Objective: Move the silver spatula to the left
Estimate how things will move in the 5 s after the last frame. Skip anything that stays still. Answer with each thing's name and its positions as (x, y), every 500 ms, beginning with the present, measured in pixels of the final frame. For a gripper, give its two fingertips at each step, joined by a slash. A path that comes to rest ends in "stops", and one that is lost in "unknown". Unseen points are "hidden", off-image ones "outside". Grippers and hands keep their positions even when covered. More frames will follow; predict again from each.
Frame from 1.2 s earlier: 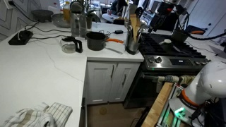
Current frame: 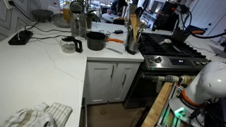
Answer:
gripper: (157, 30)/(153, 31) (168, 29)/(165, 30) (178, 35)/(176, 37) (186, 39)/(184, 42) (186, 40)/(184, 43) (186, 38)/(182, 41) (185, 40)/(177, 43) (188, 45)/(179, 49) (187, 45)/(178, 48) (183, 45)/(174, 48) (180, 46)/(171, 48)

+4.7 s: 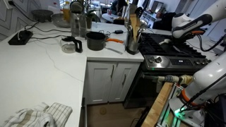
silver spatula with dark handle: (181, 51) (181, 51) (181, 51) (181, 50) (180, 48) (179, 46) (177, 45) (176, 43) (175, 45) (173, 47) (173, 49)
gripper: (181, 45)/(172, 48) (178, 47)/(171, 49) (176, 48)/(173, 48) (175, 46)/(174, 47) (174, 45)/(173, 45) (172, 42)/(172, 43) (171, 41)/(170, 41) (169, 40)/(168, 40) (167, 40)/(167, 41) (167, 42)/(166, 42) (169, 41)/(162, 43)

